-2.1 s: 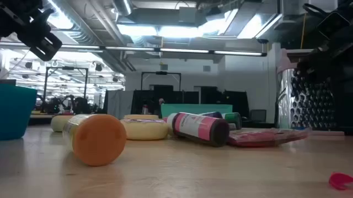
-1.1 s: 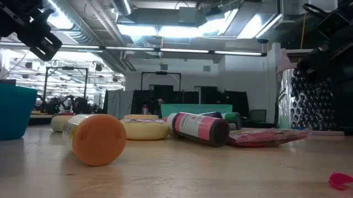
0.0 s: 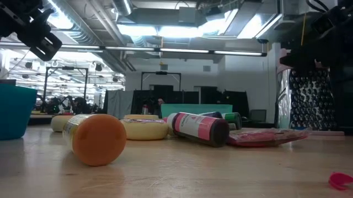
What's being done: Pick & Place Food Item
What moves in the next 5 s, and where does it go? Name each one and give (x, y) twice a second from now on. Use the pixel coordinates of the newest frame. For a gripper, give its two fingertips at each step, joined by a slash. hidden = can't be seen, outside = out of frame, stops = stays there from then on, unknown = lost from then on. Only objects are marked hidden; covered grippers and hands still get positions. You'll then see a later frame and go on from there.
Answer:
robot's left gripper: (47, 11)/outside (71, 23)/(53, 6) (86, 25)/(79, 10) (86, 28)/(81, 11) (86, 22)/(82, 5) (85, 32)/(84, 17) (80, 44)/(83, 30) (81, 43)/(83, 29) (86, 26)/(83, 10) outside outside
robot's right gripper: (287, 53)/(276, 61) (279, 48)/(273, 59) (277, 39)/(271, 51) (281, 7)/(274, 25) (283, 1)/(276, 19) (279, 11)/(276, 30) (281, 10)/(277, 30) (281, 11)/(277, 30) (282, 6)/(276, 28) outside/(272, 13) outside

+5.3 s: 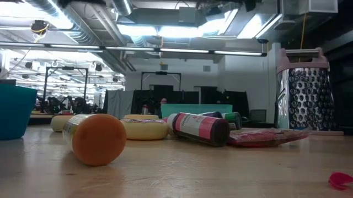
green bottle with white label: (222, 122) (222, 122) (222, 122) (222, 122) (222, 122) (222, 122) (222, 122) (210, 112) (175, 69) (190, 69) (197, 90)
robot's left gripper: (107, 8)/outside (112, 41)/(115, 35) (113, 40)/(116, 34) (113, 39)/(116, 34) (113, 39)/(116, 33) (113, 39)/(116, 33) (113, 40)/(117, 34) stops
robot's right gripper: outside (194, 12)/(202, 24) (198, 57)/(208, 67) (212, 88)/(221, 94) (217, 105)/(226, 109) (213, 106)/(222, 110) (224, 122)/(233, 126) (218, 117)/(224, 120) (172, 61)/(177, 68) (202, 71)/(205, 72) (209, 89)/(211, 89)

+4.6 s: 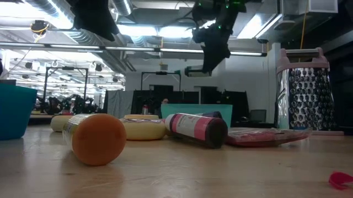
green bottle with white label: (196, 71) (197, 94) (201, 105) hidden hidden hidden hidden hidden hidden hidden hidden
dark bottle with white label: hidden hidden hidden hidden hidden hidden hidden hidden hidden (172, 107) (161, 52)
robot's left gripper: (113, 41)/(118, 35) (113, 40)/(119, 35) (113, 41)/(119, 35) (113, 41)/(119, 35) (113, 40)/(119, 35) (113, 41)/(119, 35) (109, 49)/(114, 42) (103, 62)/(109, 54) (101, 58)/(107, 50) (101, 58)/(107, 50) (103, 56)/(110, 47)
robot's right gripper: (204, 73)/(207, 74) (207, 95)/(208, 95) (207, 106)/(209, 106) (206, 106)/(210, 106) (190, 77)/(193, 82) (180, 74)/(185, 83) (184, 106)/(193, 112) (185, 110)/(195, 116) (187, 131)/(195, 133) (178, 109)/(182, 112) (167, 55)/(171, 58)

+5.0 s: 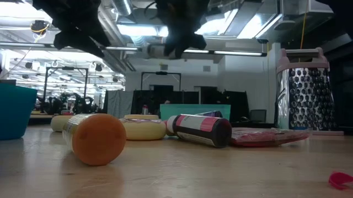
dark bottle with white label: (161, 52) (193, 78) (197, 92) (201, 106) hidden hidden hidden hidden hidden hidden hidden
robot's left gripper: (103, 56)/(110, 47) (107, 52)/(114, 43) (108, 52)/(116, 44) (109, 54)/(117, 46) (109, 54)/(118, 46) (109, 54)/(118, 46) (109, 54)/(118, 46) (101, 25)/(106, 13) outside outside (47, 17)/outside
robot's right gripper: (167, 55)/(171, 58) (198, 83)/(200, 83) (207, 110)/(209, 110) (209, 110)/(211, 110) (206, 110)/(209, 109) (203, 103)/(206, 106) (180, 60)/(183, 68) (185, 79)/(190, 88) (174, 73)/(180, 83) (168, 71)/(175, 81) (176, 83)/(184, 90)

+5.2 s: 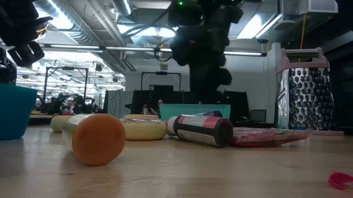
dark bottle with purple label: (200, 122) (194, 119) (189, 116) (186, 113) (193, 111) (199, 108) (203, 106) hidden hidden hidden hidden
robot's left gripper: (48, 17)/outside (49, 16)/outside (49, 16)/outside (49, 16)/outside (50, 17)/outside (54, 20)/(43, 0) (59, 24)/(50, 5) stops
robot's right gripper: (192, 97)/(199, 104) (193, 109)/(202, 117) (196, 124)/(203, 130) (174, 90)/(178, 94) (187, 62)/(190, 64) (203, 89)/(204, 90) (207, 116)/(208, 116) (208, 115)/(210, 116) (206, 111)/(211, 113) (191, 56)/(199, 65) (180, 73)/(194, 82)

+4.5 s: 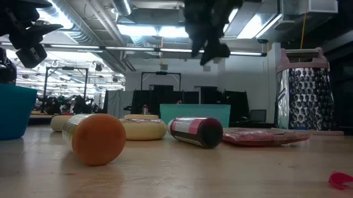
dark bottle with pink label: (195, 131) (195, 131) (195, 131) (194, 132) (188, 132) (183, 132) (192, 131) (198, 132) (199, 111) (200, 84) (201, 58)
pale yellow cheese wheel: (141, 129) (141, 129) (141, 129) (139, 129) (132, 129) stops
robot's left gripper: (60, 25)/(51, 7) (58, 26)/(49, 7) (56, 25)/(46, 5) (56, 26)/(46, 7) (55, 28)/(45, 8) (55, 28)/(46, 9) (56, 29)/(46, 10) (55, 29)/(46, 10) (55, 29)/(46, 10) (57, 30)/(48, 12) (61, 33)/(53, 15)
robot's right gripper: (191, 56)/(199, 65) (180, 73)/(194, 82) (172, 89)/(189, 100) (167, 108)/(186, 118) (164, 121)/(181, 129) (168, 119)/(169, 120) (169, 110)/(185, 119) (178, 119)/(200, 127) (175, 139)/(187, 144) (163, 73)/(171, 79) (192, 59)/(196, 62)

